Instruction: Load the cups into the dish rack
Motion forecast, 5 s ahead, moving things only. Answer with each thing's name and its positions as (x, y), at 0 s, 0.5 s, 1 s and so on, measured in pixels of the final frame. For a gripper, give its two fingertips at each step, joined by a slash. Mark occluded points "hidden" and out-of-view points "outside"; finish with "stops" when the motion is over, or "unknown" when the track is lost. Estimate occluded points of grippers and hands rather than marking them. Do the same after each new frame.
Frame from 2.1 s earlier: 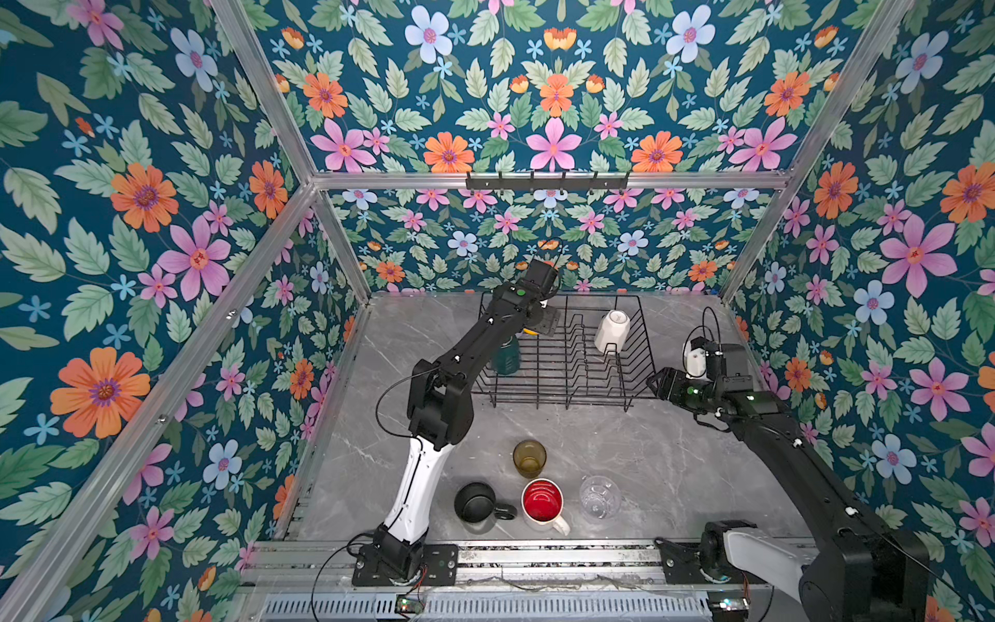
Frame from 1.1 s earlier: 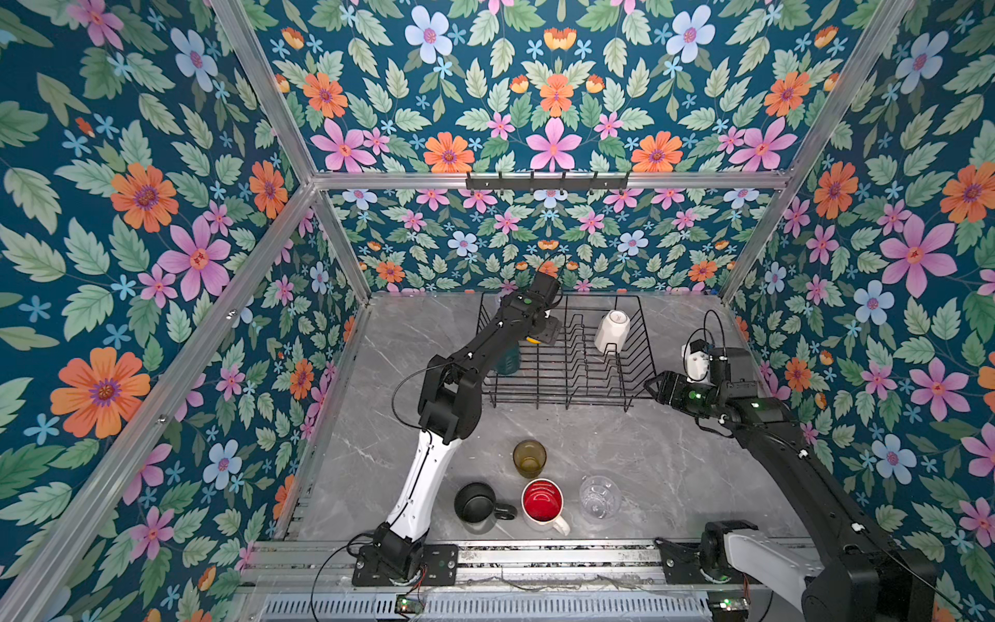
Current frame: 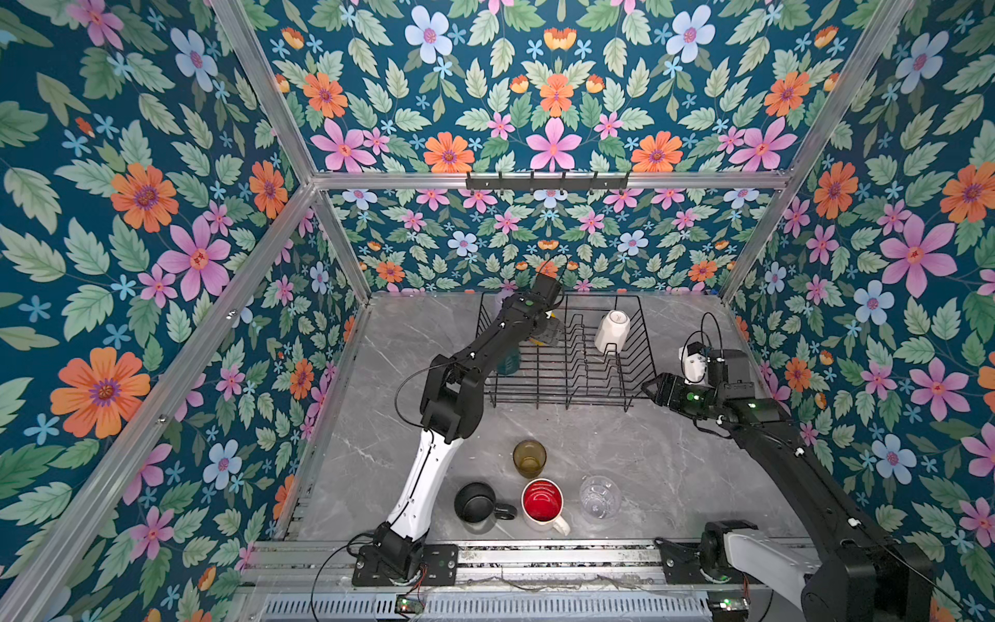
clear glass tumbler: (599, 496) (599, 496) (599, 496) (599, 496) (600, 496) (602, 497) (603, 495) (602, 490) (601, 465) (600, 413) (596, 380)
robot's left gripper: (525, 323)/(553, 334) (525, 317)/(555, 329) (517, 293)/(552, 303) (479, 299)/(522, 306) (460, 309)/(505, 312) (456, 311)/(501, 313) (454, 310)/(499, 312) (454, 311)/(498, 313) (455, 313)/(500, 315) (505, 322)/(540, 339) (546, 345)/(563, 379)
robot's right gripper: (642, 386)/(662, 395) (642, 386)/(662, 395) (630, 398)/(651, 402) (620, 452)/(642, 450) (613, 480)/(633, 476) (608, 483)/(624, 480) (613, 487)/(624, 485) (619, 485)/(620, 484) (615, 469)/(617, 468) (620, 417)/(621, 418) (607, 373)/(607, 374)

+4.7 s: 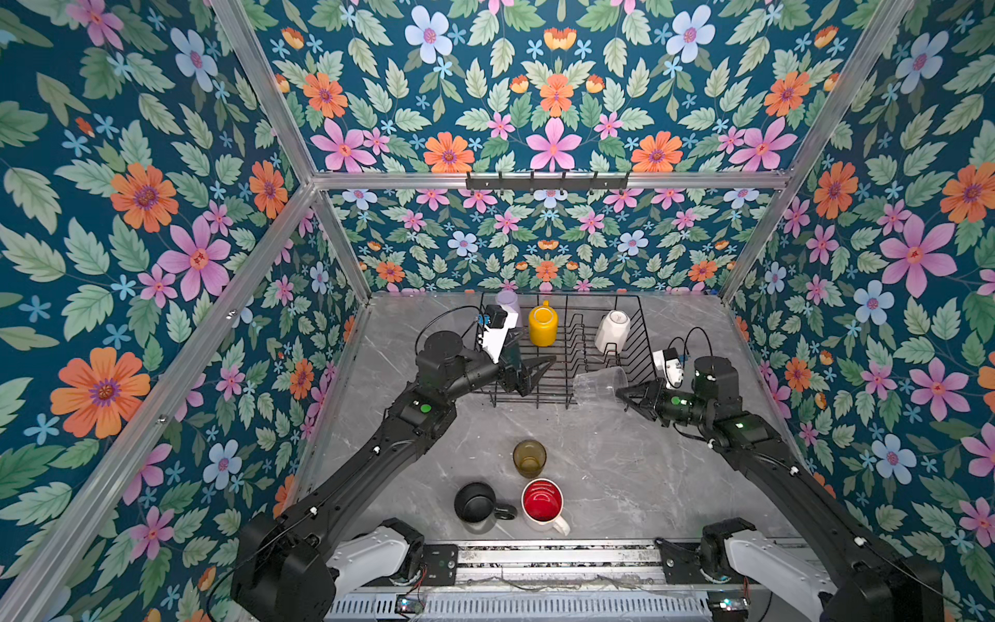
clear glass tumbler: (600, 387) (594, 376) (587, 367) (573, 368) (567, 367) (565, 366) (564, 365) (565, 362) (568, 341) (572, 317) (577, 315)
robot's left gripper: (528, 331)/(555, 357) (551, 350)/(564, 386) (557, 350)/(567, 386) (561, 349)/(568, 385) (565, 348)/(570, 382) (568, 350)/(571, 379) (568, 349)/(570, 378) (568, 346)/(571, 375) (567, 334)/(575, 361) (565, 301)/(586, 314) (565, 306)/(590, 313)
robot's right gripper: (616, 393)/(617, 394) (606, 368)/(606, 369) (598, 368)/(598, 369) (583, 369)/(583, 370) (577, 368)/(577, 369) (574, 367)/(573, 368) (574, 365)/(574, 366) (576, 364)/(575, 365) (587, 364)/(587, 370) (621, 376)/(632, 385) (624, 389)/(637, 398)

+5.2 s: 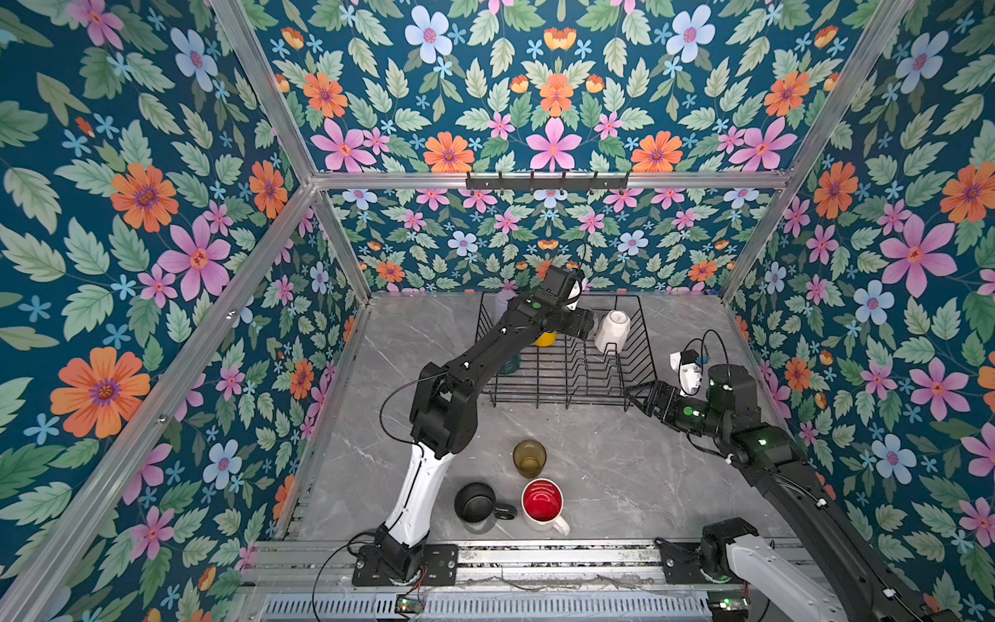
robot's left gripper: (566, 316)/(592, 323) (565, 324)/(591, 333) (565, 331)/(590, 340) (564, 331)/(592, 342) (566, 330)/(589, 339) (566, 324)/(593, 334) (562, 315)/(592, 327) (524, 301)/(560, 311) (454, 316)/(497, 315) (430, 332)/(472, 325) (424, 335)/(466, 327)
robot's right gripper: (624, 391)/(642, 402) (626, 391)/(646, 402) (626, 393)/(647, 404) (626, 395)/(646, 406) (626, 395)/(646, 406) (625, 396)/(645, 408) (626, 396)/(645, 407) (611, 410)/(634, 415) (579, 462)/(603, 458) (557, 496)/(581, 490) (553, 503)/(572, 498)

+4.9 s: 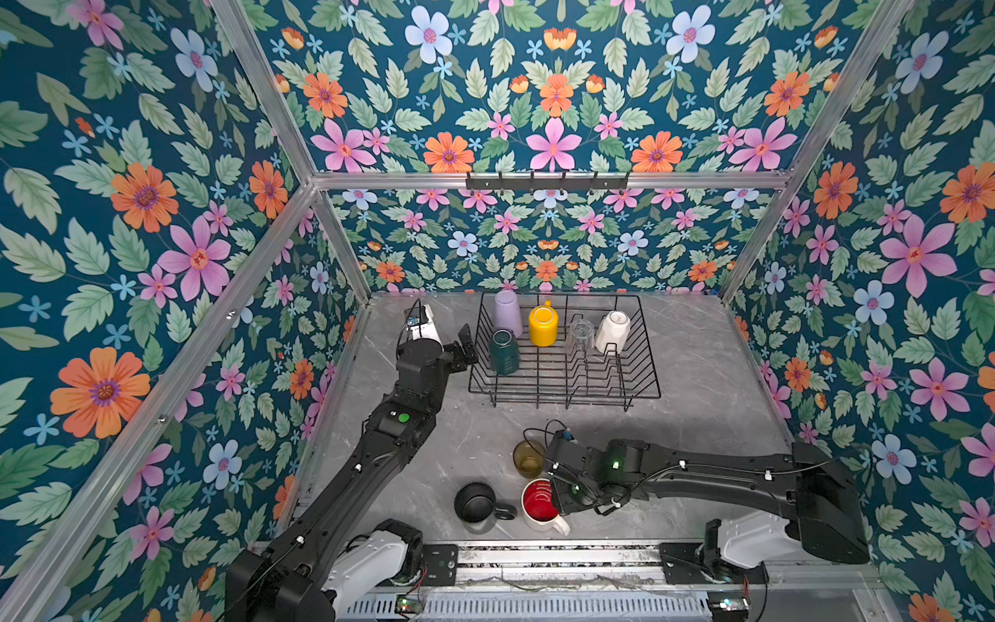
white mug with red interior: (543, 504) (544, 504) (555, 505) (578, 484) (599, 425) (589, 372) (572, 358) (555, 369) (543, 376) (537, 379) (533, 379)
robot's left gripper: (425, 335)/(467, 327) (423, 335)/(465, 326) (422, 334)/(465, 326) (426, 333)/(468, 325) (468, 330)/(504, 337) (514, 345)/(535, 373) (528, 348)/(542, 379) (536, 353)/(548, 387) (540, 355)/(549, 392) stops
robot's right gripper: (554, 503)/(574, 497) (556, 503)/(570, 500) (570, 500)/(571, 499) (593, 482)/(596, 482) (610, 428)/(612, 429) (596, 374)/(597, 375) (576, 358)/(576, 358) (557, 367)/(557, 367) (544, 376)/(544, 376) (536, 379)/(536, 379) (532, 380)/(532, 380)

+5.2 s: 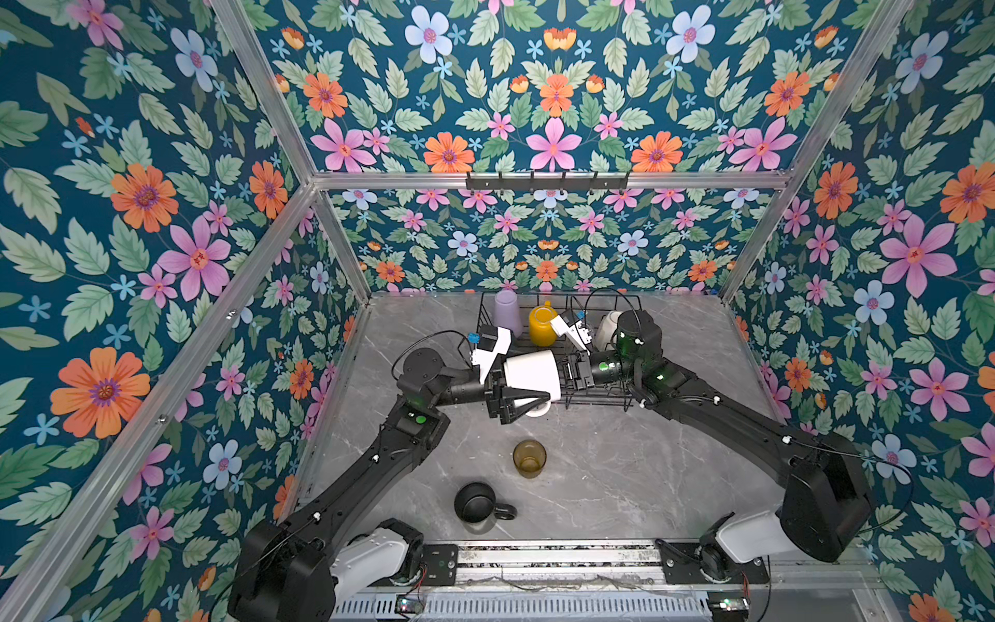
white mug with red interior: (532, 379) (531, 380) (530, 379) (532, 372) (534, 351) (540, 337) (542, 339) (541, 348) stops
robot's left gripper: (544, 360)/(549, 394) (544, 360)/(549, 394) (542, 359)/(548, 395) (541, 351)/(551, 384) (536, 335)/(554, 359) (536, 327)/(563, 341) (533, 329)/(562, 344) (530, 338)/(557, 353) (529, 349)/(554, 365) stops
robot's right gripper: (532, 379)/(532, 379) (532, 378)/(532, 378) (537, 374)/(537, 374) (571, 362)/(578, 366) (603, 372)/(632, 374) (610, 375)/(640, 377) (612, 380)/(643, 381) (612, 385)/(643, 386) stops

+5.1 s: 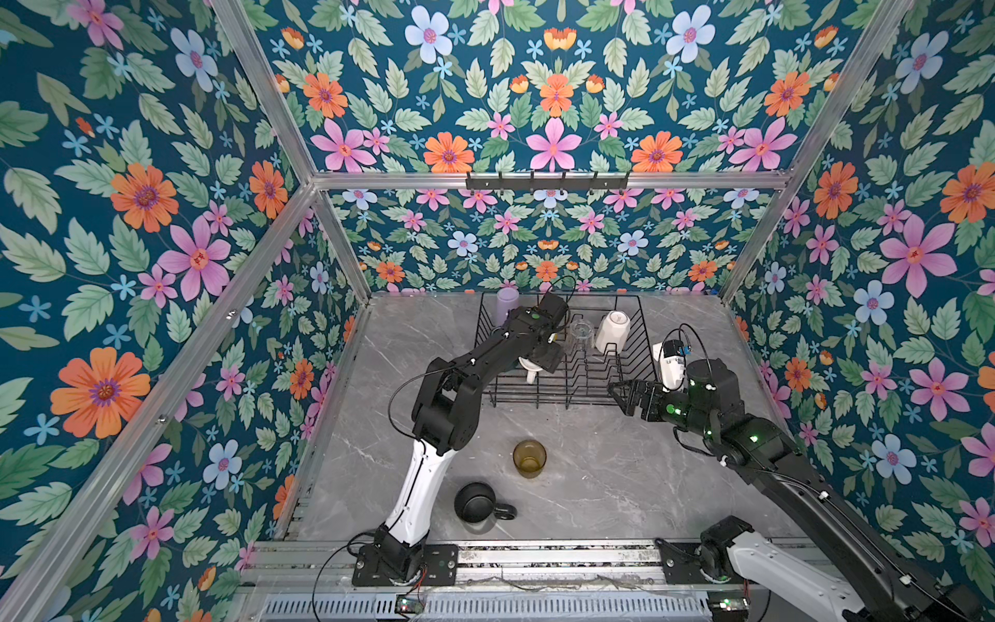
robot's left gripper: (524, 350)/(551, 364) (526, 352)/(552, 366) (526, 356)/(554, 370) (524, 357)/(555, 373) (526, 347)/(558, 363) (493, 325)/(533, 336) (414, 349)/(456, 339) (395, 366)/(431, 347) (390, 371)/(425, 350) stops
robot's right gripper: (608, 387)/(638, 390) (608, 386)/(637, 388) (607, 386)/(636, 389) (607, 386)/(636, 390) (609, 384)/(638, 388) (610, 386)/(641, 388) (580, 400)/(608, 395) (538, 451)/(558, 436) (498, 485)/(513, 469) (485, 495)/(499, 480) (483, 496)/(496, 484)

